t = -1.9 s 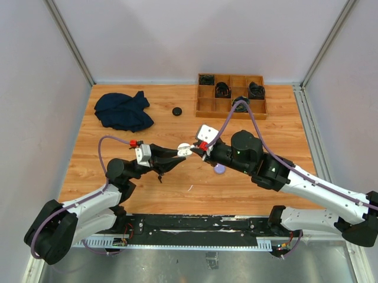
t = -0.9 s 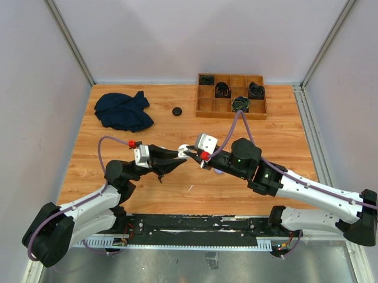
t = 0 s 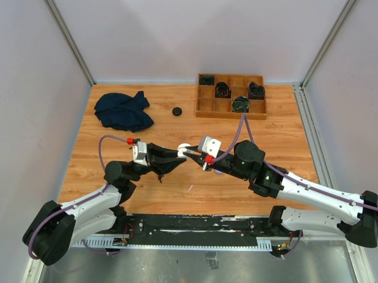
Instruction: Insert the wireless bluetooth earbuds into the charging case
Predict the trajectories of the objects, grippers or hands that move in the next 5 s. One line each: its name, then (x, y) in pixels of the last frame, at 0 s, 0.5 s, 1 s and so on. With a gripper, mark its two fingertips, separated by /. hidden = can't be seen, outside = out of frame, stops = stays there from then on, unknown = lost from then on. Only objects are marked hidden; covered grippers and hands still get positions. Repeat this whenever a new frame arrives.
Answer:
white earbud: (186, 150) (187, 151) (188, 150) (188, 150) (188, 151) (188, 153) (189, 155) stops
robot's right gripper: (183, 152)/(184, 149) (184, 153)/(186, 149) (183, 162)/(190, 144) (183, 157)/(195, 135) (189, 153)/(204, 132) (194, 156)/(208, 135) (200, 159)/(209, 139) (194, 162)/(197, 150) (192, 160)/(193, 153) (191, 160)/(191, 153) (191, 160)/(190, 155)

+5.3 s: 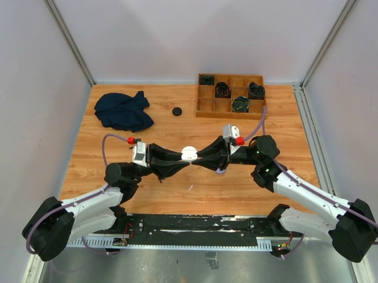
white charging case: (189, 154) (191, 153) (191, 151) (192, 151) (196, 151) (200, 151) (205, 151) stops
white earbud: (192, 156) (194, 155) (194, 153) (195, 153) (198, 153) (203, 153) (207, 153) stops
robot's left gripper: (188, 156)/(189, 162) (187, 156)/(188, 160) (188, 154)/(188, 159) (188, 154)/(189, 159) (187, 154)/(188, 159) (177, 144)/(183, 150) (159, 148)/(171, 145) (155, 150)/(165, 146) (156, 147)/(164, 144) (156, 148)/(162, 146) (159, 148)/(164, 146)
robot's right gripper: (192, 160)/(192, 155) (194, 159)/(194, 154) (194, 158)/(194, 153) (193, 159)/(192, 153) (193, 158)/(193, 153) (201, 156)/(203, 151) (205, 156)/(207, 152) stops

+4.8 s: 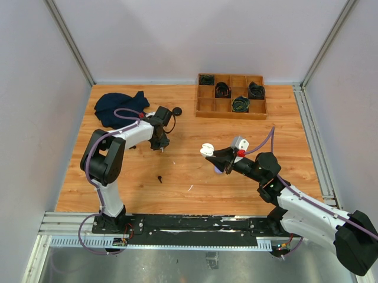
white charging case: (207, 150) (207, 151) (207, 151) (207, 151) (207, 150) (208, 148) (205, 145) (201, 143) stops
white earbud: (210, 152) (209, 152) (209, 153) (209, 153) (210, 152) (210, 150) (207, 147) (203, 145) stops
white earbud: (162, 149) (162, 149) (161, 149) (162, 151) (168, 149) (178, 140) (180, 136) (185, 140) (190, 140) (194, 140) (195, 142)
robot's left gripper: (159, 148)/(164, 146) (158, 148)/(163, 146) (158, 147)/(163, 146) (160, 148)/(163, 148) (164, 145)/(167, 145) (176, 134)/(179, 135) (180, 133)/(182, 135) (186, 139)/(187, 141) (193, 140)/(194, 142) (195, 139)/(196, 141) (196, 141)/(197, 143)
robot's right gripper: (207, 156)/(209, 152) (206, 156)/(209, 152) (206, 156)/(209, 152) (206, 156)/(209, 152) (207, 156)/(209, 152) (208, 154)/(210, 150) (204, 151)/(206, 147) (200, 149)/(202, 144) stops

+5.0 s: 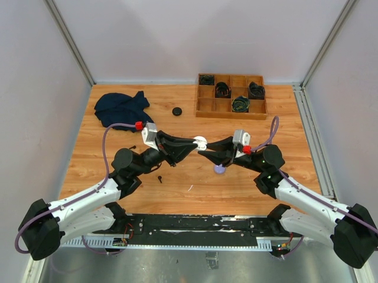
white charging case: (200, 143) (200, 143) (199, 145) (197, 147) (196, 153) (201, 154) (227, 155) (235, 167) (231, 171) stops
robot's left gripper: (196, 141)/(197, 143) (192, 138)/(197, 147) (188, 135)/(195, 144) (195, 144)/(200, 150) (197, 143)/(198, 149) (179, 134)/(189, 139) (148, 142)/(168, 142) (142, 144)/(163, 143) (146, 146)/(166, 145) (151, 140)/(171, 139) (160, 119)/(179, 120)
robot's right gripper: (198, 150)/(200, 145) (199, 150)/(201, 145) (197, 152)/(199, 147) (196, 154)/(197, 149) (195, 159)/(196, 154) (200, 156)/(202, 152) (226, 158)/(230, 157) (234, 170)/(237, 171) (227, 174)/(234, 175) (231, 172)/(246, 175) (235, 159)/(253, 157)

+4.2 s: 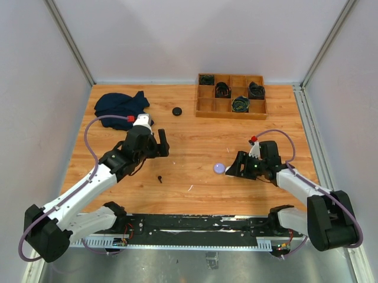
black charging case: (177, 111) (177, 111) (177, 111) (177, 111) (177, 112) (177, 115) (174, 112) (180, 118) (189, 124) (195, 127) (199, 129)
robot's left gripper: (147, 146)/(168, 145) (153, 133)/(173, 132) (164, 110)/(182, 114) (173, 100)/(185, 111) (176, 106)/(183, 114) (176, 108)/(182, 114) (171, 112)/(179, 115) (176, 115)/(186, 115) (181, 123)/(190, 120) (191, 129)/(199, 124) (194, 131)/(202, 126)
robot's right gripper: (227, 173)/(237, 175) (234, 166)/(251, 166) (234, 158)/(251, 154) (234, 160)/(250, 155) (233, 161)/(250, 155) (234, 160)/(250, 154) (233, 158)/(249, 149) (226, 153)/(240, 143) (209, 151)/(222, 139) (197, 144)/(210, 133) (196, 137)/(208, 129)

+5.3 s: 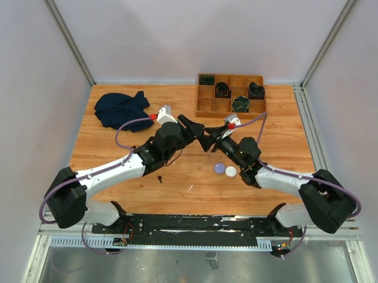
black charging case: (200, 129) (200, 128) (204, 126) (208, 126) (206, 130) (204, 133) (204, 136) (204, 139) (203, 141) (202, 143) (200, 144)
robot's left gripper: (195, 130)/(203, 125) (193, 132)/(203, 126) (183, 124)/(199, 124) (184, 121)/(196, 128) (193, 127)/(199, 136) (199, 132)/(202, 139) (200, 134)/(200, 136) (199, 137)/(199, 138) (199, 141)/(200, 143) (198, 142)/(199, 144) (196, 137)/(198, 147)
robot's right gripper: (196, 134)/(204, 128) (198, 131)/(201, 129) (204, 128)/(206, 125) (207, 132)/(209, 129) (206, 136)/(207, 133) (205, 137)/(205, 134) (204, 139)/(204, 135) (204, 144)/(204, 137) (203, 146)/(203, 140) (201, 147)/(201, 142) (199, 149)/(199, 144)

